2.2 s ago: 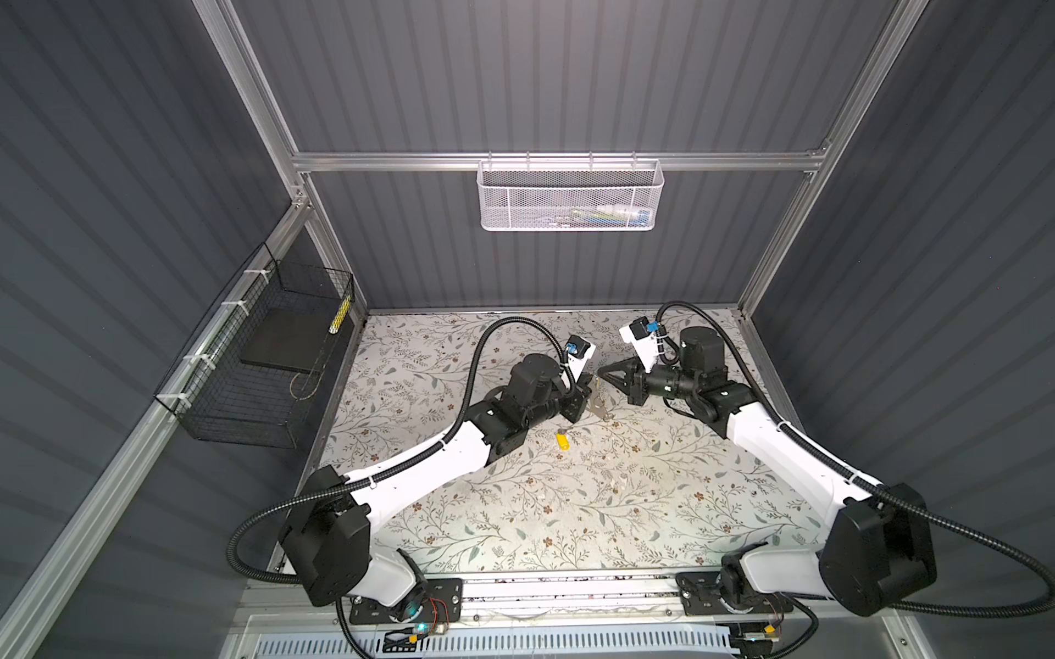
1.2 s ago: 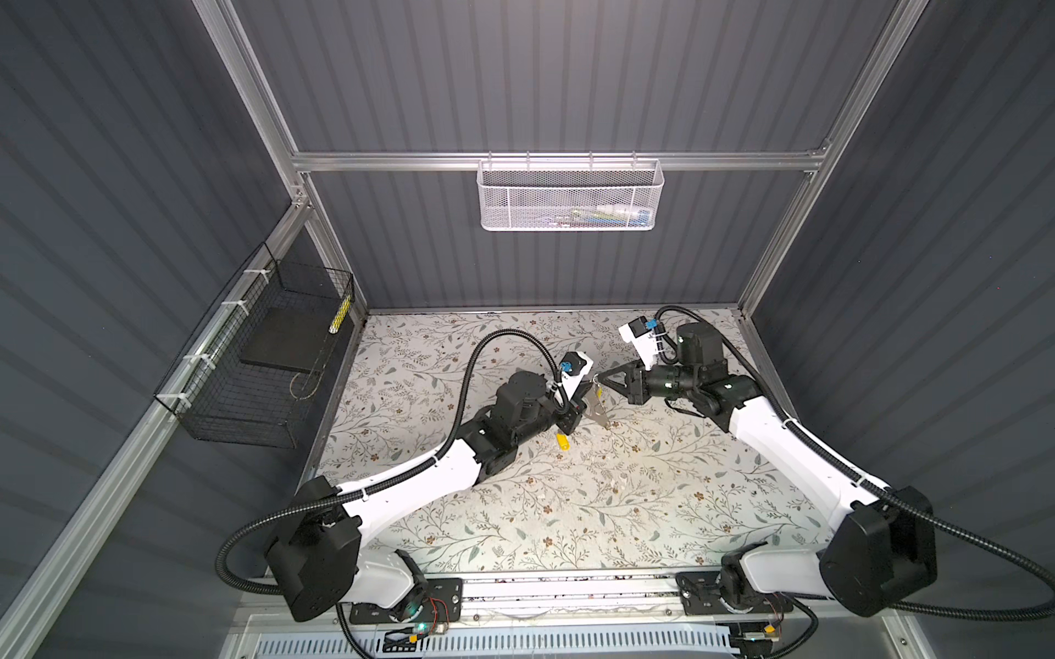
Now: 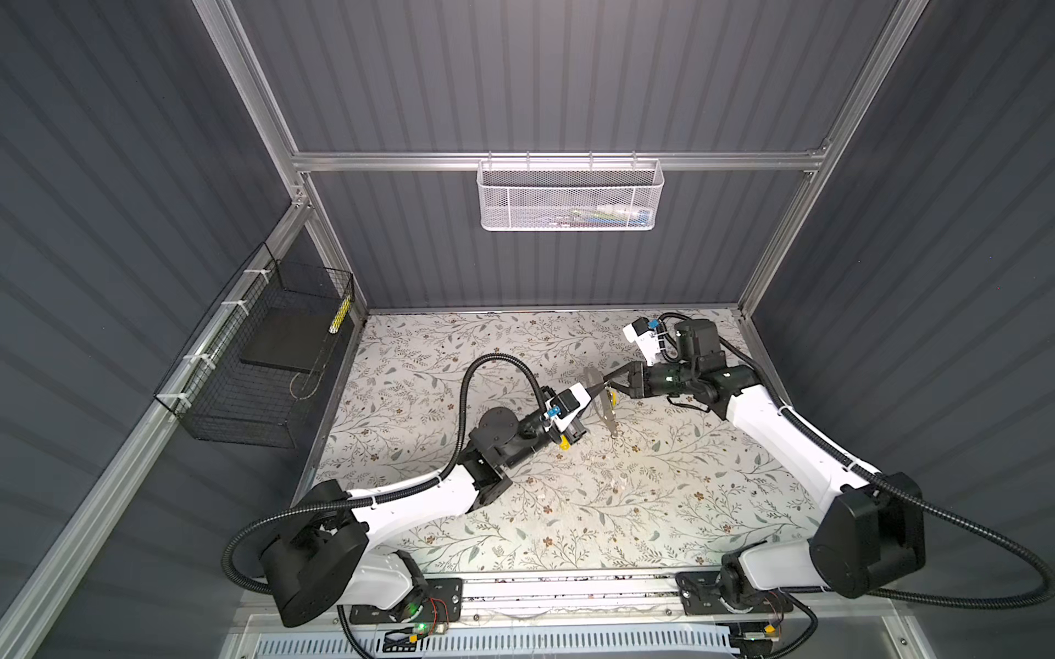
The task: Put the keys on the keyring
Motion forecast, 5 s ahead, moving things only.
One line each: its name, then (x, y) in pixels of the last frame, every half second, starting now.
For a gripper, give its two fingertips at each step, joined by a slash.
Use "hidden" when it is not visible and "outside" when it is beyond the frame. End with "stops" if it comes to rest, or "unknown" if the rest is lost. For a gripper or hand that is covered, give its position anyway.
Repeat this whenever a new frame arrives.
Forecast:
metal keyring plate: (603, 405) (597, 395) (603, 395) (590, 380) (576, 377) (576, 377) (579, 371) (579, 377) stops
key with yellow tag: (613, 399) (613, 394) (614, 395) (605, 385) (592, 379) (588, 376) stops
robot's left gripper: (602, 384)/(603, 384) (604, 384)/(604, 385) (610, 373)/(610, 373) (592, 361)/(592, 361) (585, 362)/(585, 362) (574, 358)/(574, 359) stops
robot's right gripper: (603, 379)/(603, 379) (613, 371)/(613, 371) (619, 376)/(629, 368) (618, 379)/(624, 369) (610, 383)/(615, 368) (608, 372)/(609, 355) (607, 360)/(606, 351) (600, 361)/(600, 352) (590, 361)/(590, 354) (587, 359)/(587, 355) (584, 361)/(584, 361)

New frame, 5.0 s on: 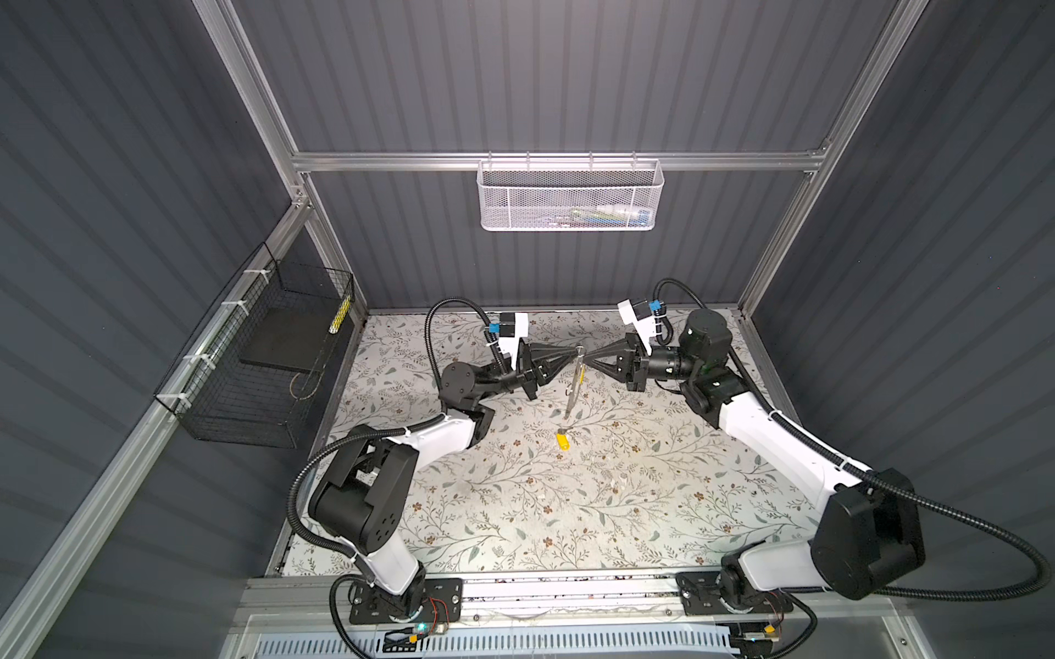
metal keyring plate: (575, 384) (571, 384) (567, 384) (571, 385) (578, 387) (575, 387) (572, 389) (579, 386) (587, 383) (589, 399) (591, 406)
key with yellow tag: (582, 374) (582, 374) (581, 374) (581, 373) (582, 375) (585, 377) (582, 379) (585, 378) (589, 379) (593, 395) (595, 402)
robot's left gripper: (577, 351)/(577, 351) (575, 354)/(575, 354) (576, 355)/(576, 356) (576, 358)/(576, 358) (573, 358)/(573, 358) (574, 359)/(574, 359) (575, 360)/(576, 360) (575, 360)/(576, 360) (565, 343)/(570, 348) (567, 381)/(571, 387) (578, 387)/(582, 395)

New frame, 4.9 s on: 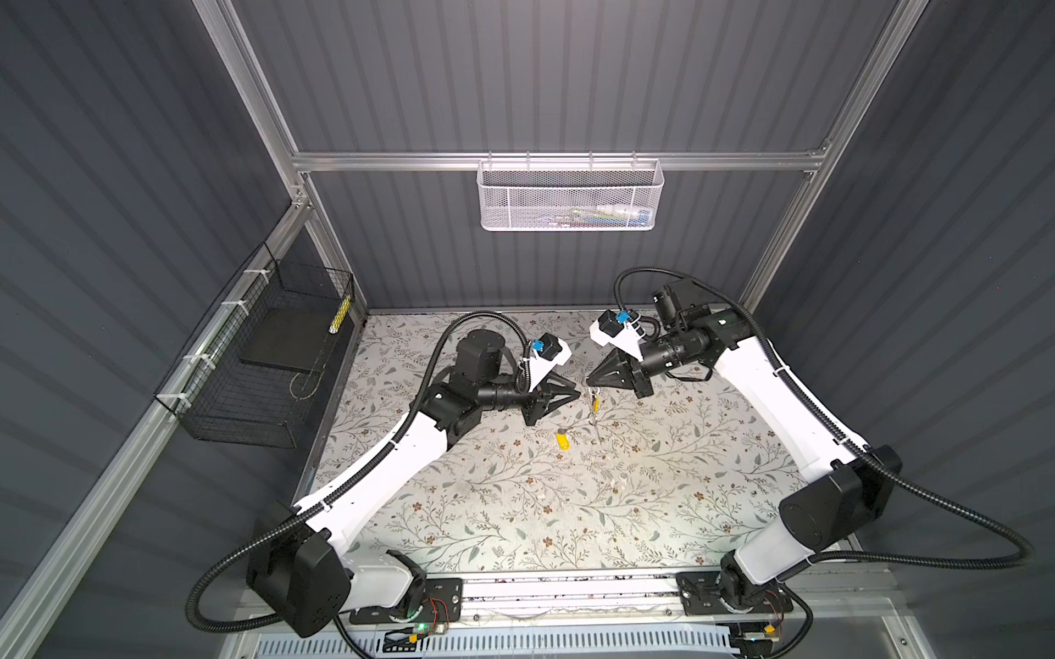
robot's left gripper: (576, 388)/(580, 395) (580, 383)/(583, 390) (583, 384)/(584, 387) (585, 386)/(586, 389) (589, 386)/(590, 387) (590, 383)/(590, 383) (587, 375)/(587, 375) (583, 365)/(583, 366) stops

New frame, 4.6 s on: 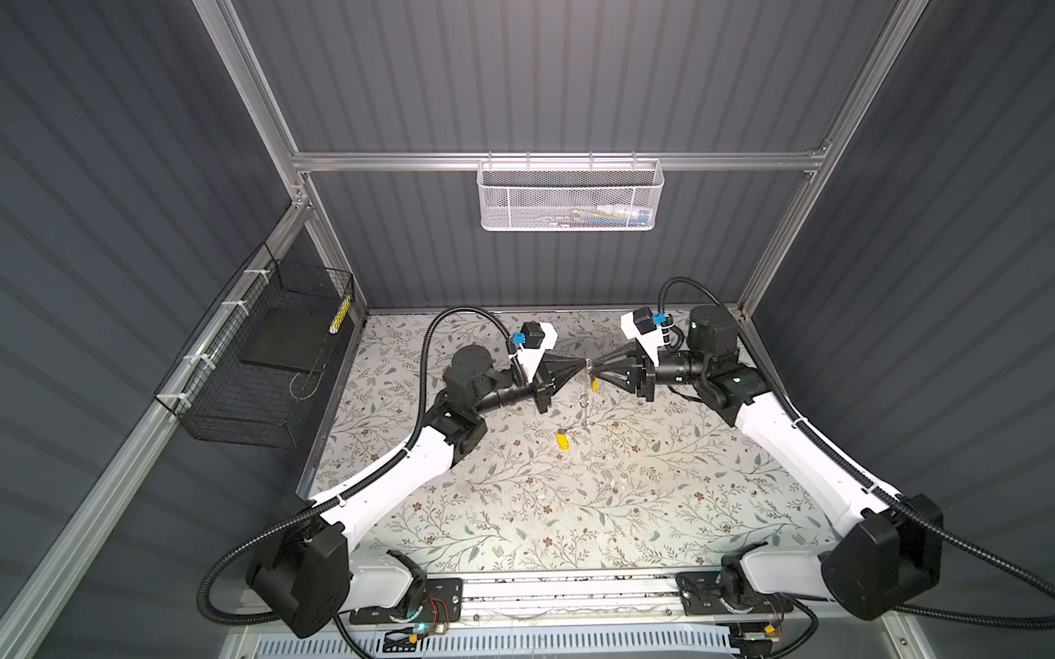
metal keyring plate: (585, 390) (585, 391) (588, 392) (601, 394) (603, 405) (600, 405) (596, 404) (592, 399) (592, 395) (590, 395) (576, 392)
robot's left gripper: (586, 363)/(586, 363) (588, 364)/(588, 365) (586, 364)/(587, 366) (581, 367)/(585, 375) (592, 375)/(596, 385) (596, 378)/(598, 383) (597, 381)/(597, 382) (588, 371)/(588, 372) stops

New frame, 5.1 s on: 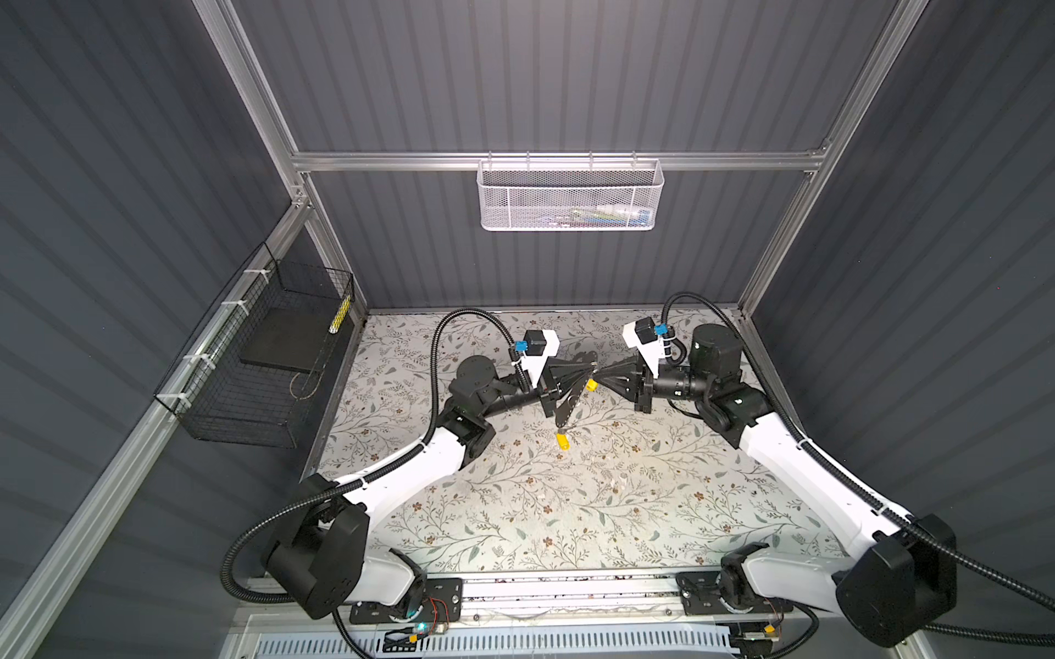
metal keyring plate: (574, 392) (565, 387) (577, 394) (588, 400) (594, 401) (593, 399) (602, 390) (607, 391) (605, 398) stops
key with yellow tag: (592, 384) (587, 382) (593, 384) (599, 390) (601, 393) (601, 392) (608, 381) (613, 385) (611, 394) stops
robot's left gripper: (593, 368)/(593, 368) (593, 366)/(593, 366) (593, 371)/(593, 371) (595, 374)/(596, 374) (596, 376)/(596, 376) (597, 375)/(597, 376) (561, 343)/(566, 347) (584, 371)/(588, 377) (588, 374)/(592, 382) (598, 372)/(602, 381) (599, 377)/(602, 386)

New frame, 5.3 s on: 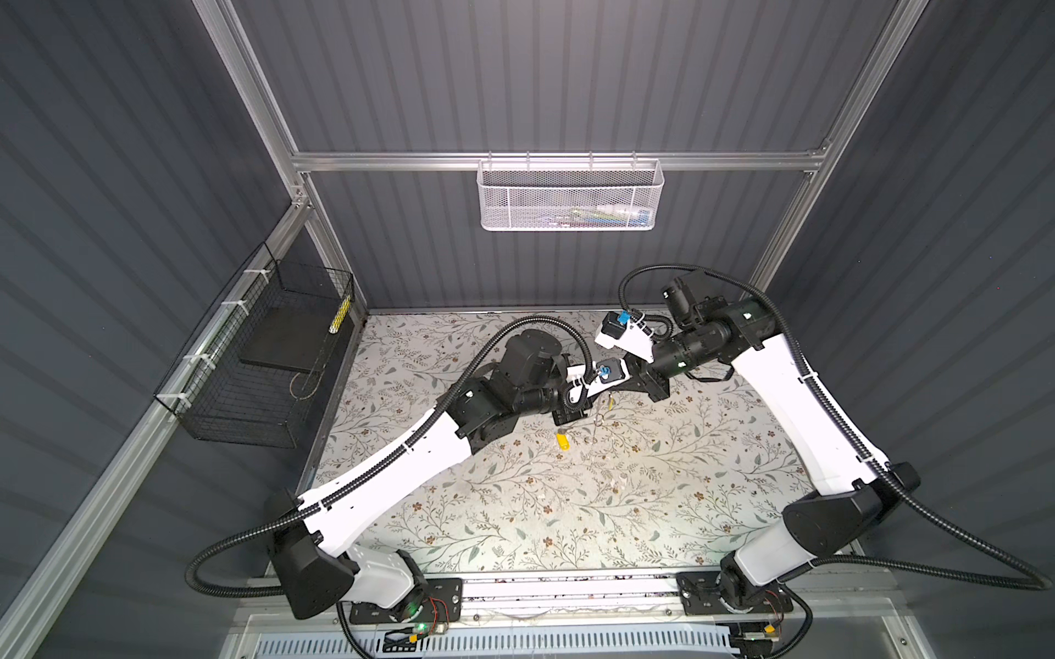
key with yellow tag: (612, 399) (612, 402) (613, 402) (615, 399) (617, 394) (623, 392) (622, 378) (621, 378) (621, 385) (620, 391) (618, 394)
robot's left gripper: (601, 379)/(604, 388) (603, 383)/(604, 385) (607, 385)/(607, 385) (608, 384)/(608, 384) (611, 379)/(611, 379) (612, 377)/(613, 377) (612, 367)/(612, 367) (612, 367)/(612, 367) (612, 371)/(613, 371) (612, 377)/(612, 377) (609, 385)/(609, 385)
robot's right gripper: (602, 385)/(602, 385) (603, 387)/(603, 387) (606, 389)/(606, 389) (608, 386)/(608, 386) (610, 382)/(611, 379) (612, 382)/(615, 373) (616, 386)/(624, 372) (618, 368)/(623, 361) (616, 377)/(620, 372) (616, 379)/(617, 378) (612, 386)/(613, 386)

